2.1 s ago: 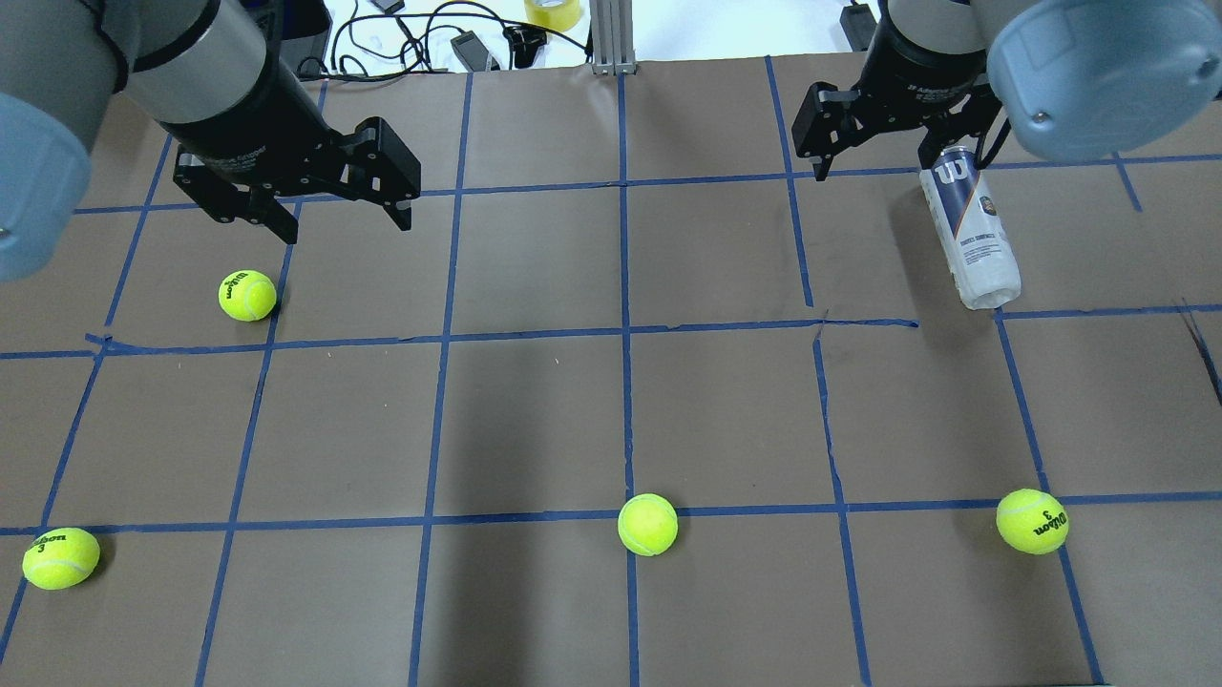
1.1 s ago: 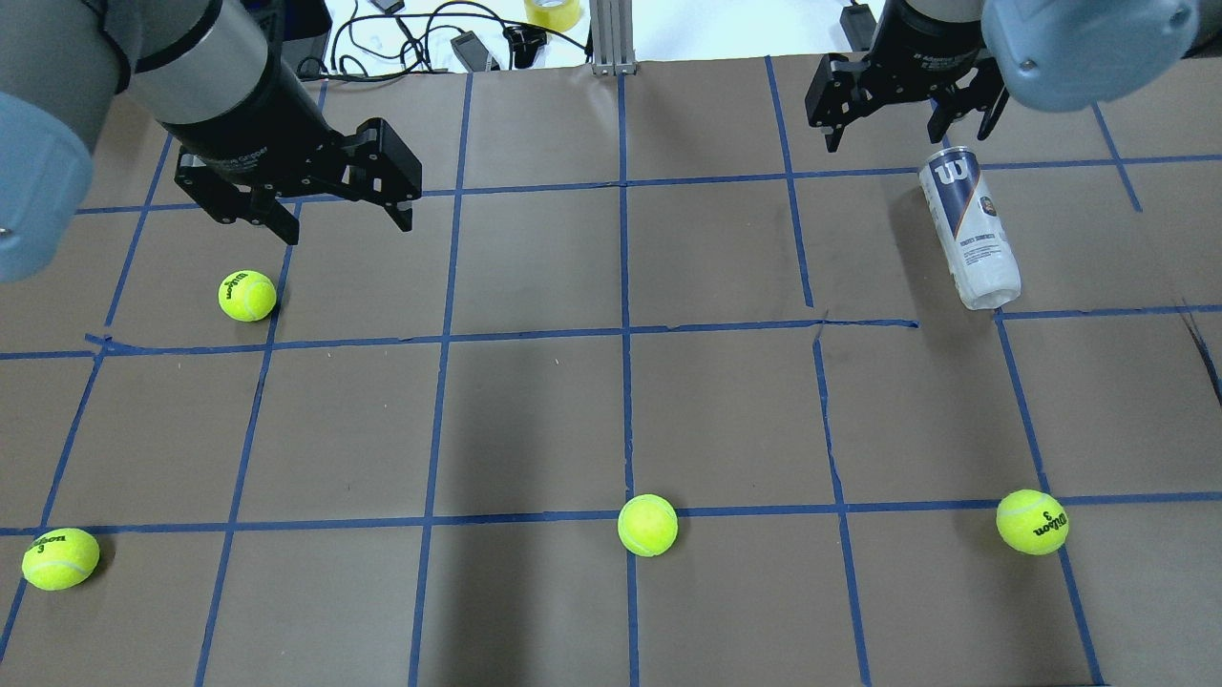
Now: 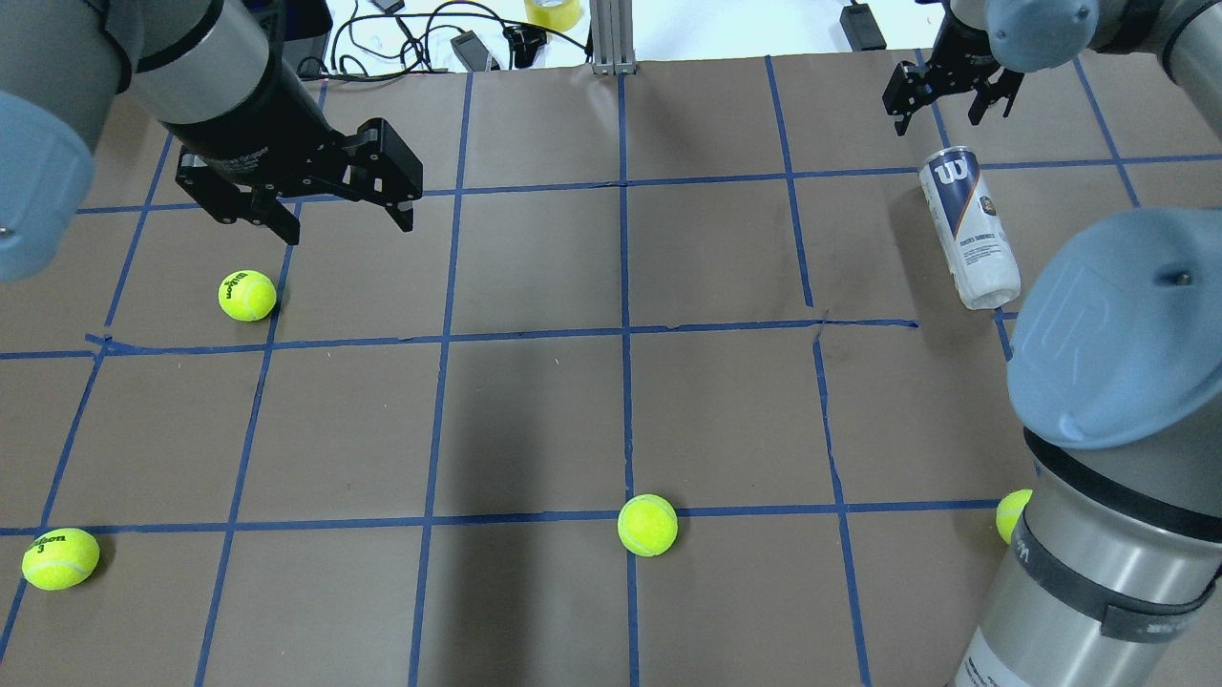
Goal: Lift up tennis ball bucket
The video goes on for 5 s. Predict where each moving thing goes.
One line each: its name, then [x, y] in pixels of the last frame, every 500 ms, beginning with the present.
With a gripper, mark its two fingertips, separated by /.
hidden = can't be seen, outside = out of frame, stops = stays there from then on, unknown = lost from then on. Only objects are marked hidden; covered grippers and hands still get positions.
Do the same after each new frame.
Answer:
white and blue tennis ball can: [970, 227] [970, 227] [970, 227] [970, 221] [931, 212] [828, 197] [735, 226] [655, 247] [607, 263] [585, 280] [569, 290]
robot's right gripper: [903, 132]/[971, 123] [921, 165]/[983, 154] [920, 186]/[979, 175] [924, 191]/[971, 182] [896, 162]/[943, 152] [759, 157]/[801, 133] [655, 203]/[685, 166] [574, 248]/[586, 203] [542, 280]/[541, 232] [522, 302]/[518, 254] [509, 312]/[511, 254]

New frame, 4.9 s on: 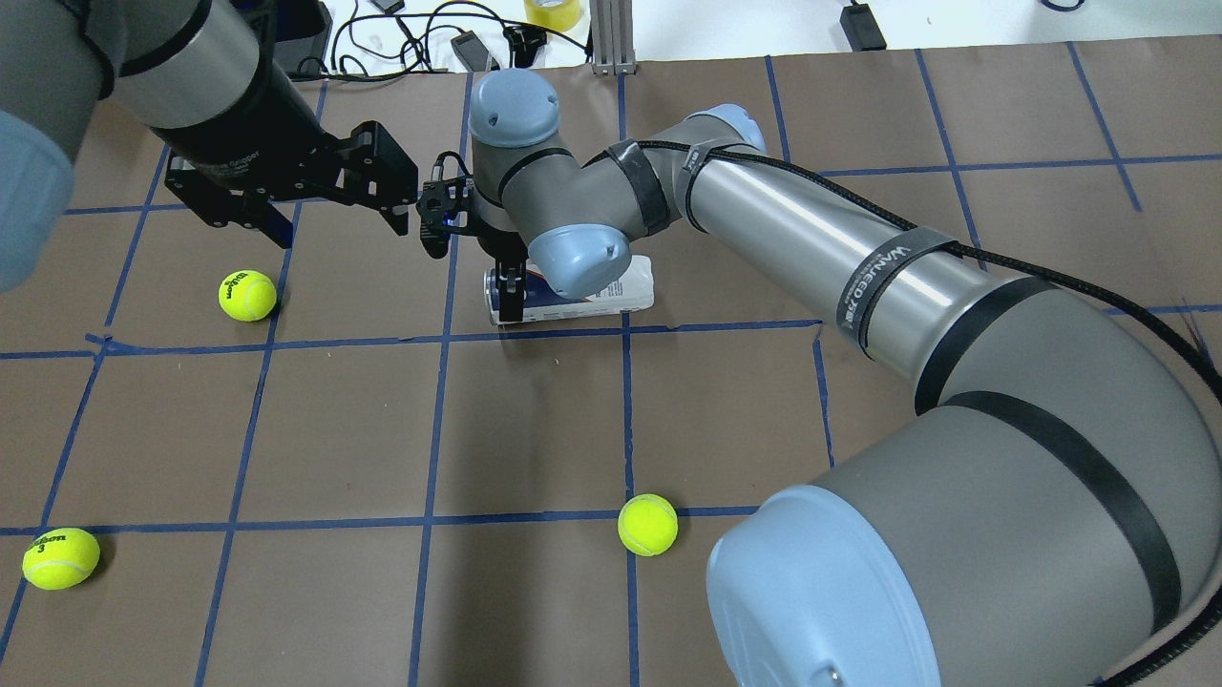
white and blue tennis ball can: [569, 290] [569, 290] [569, 290] [569, 290] [569, 290] [569, 290] [571, 286] [576, 275] [583, 260] [565, 230] [533, 212]
robot's left gripper: [295, 239]/[400, 225] [295, 239]/[400, 225] [306, 244]/[408, 230] [403, 260]/[483, 243] [432, 278]/[494, 259] [471, 300]/[523, 277] [501, 296]/[545, 272] [546, 271]/[553, 266] [568, 237]/[570, 234] [578, 204]/[580, 202] [548, 190]/[551, 190]
robot's right gripper: [509, 314]/[509, 258] [532, 285]/[538, 228] [615, 214]/[643, 165] [733, 155]/[791, 126] [796, 138]/[882, 116] [829, 147]/[927, 126] [877, 174]/[971, 162] [884, 181]/[977, 170] [879, 184]/[971, 175] stops

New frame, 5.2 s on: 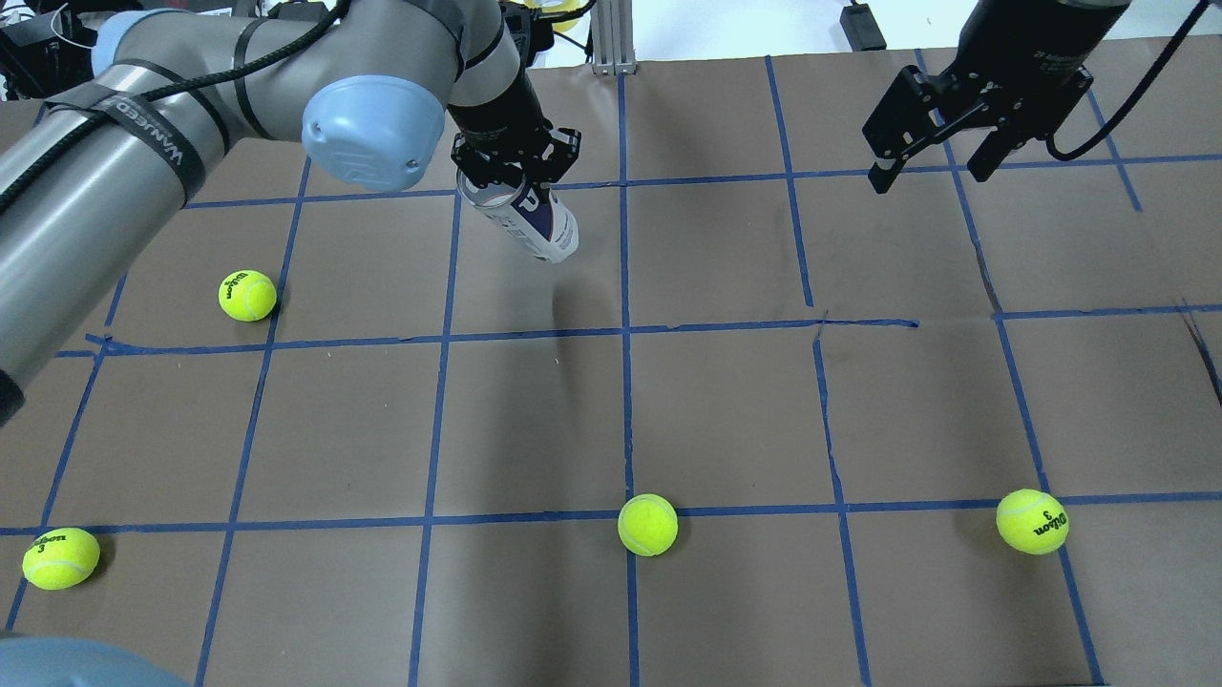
robot's left gripper: [539, 194]/[542, 194] [525, 202]/[529, 202] [532, 206]/[535, 206] [528, 213]/[531, 213] [529, 218]/[532, 218] [514, 215]/[555, 219] [495, 189]/[571, 196] [475, 166]/[563, 175] [424, 211]/[527, 222] [346, 223]/[450, 228] [288, 177]/[394, 175]

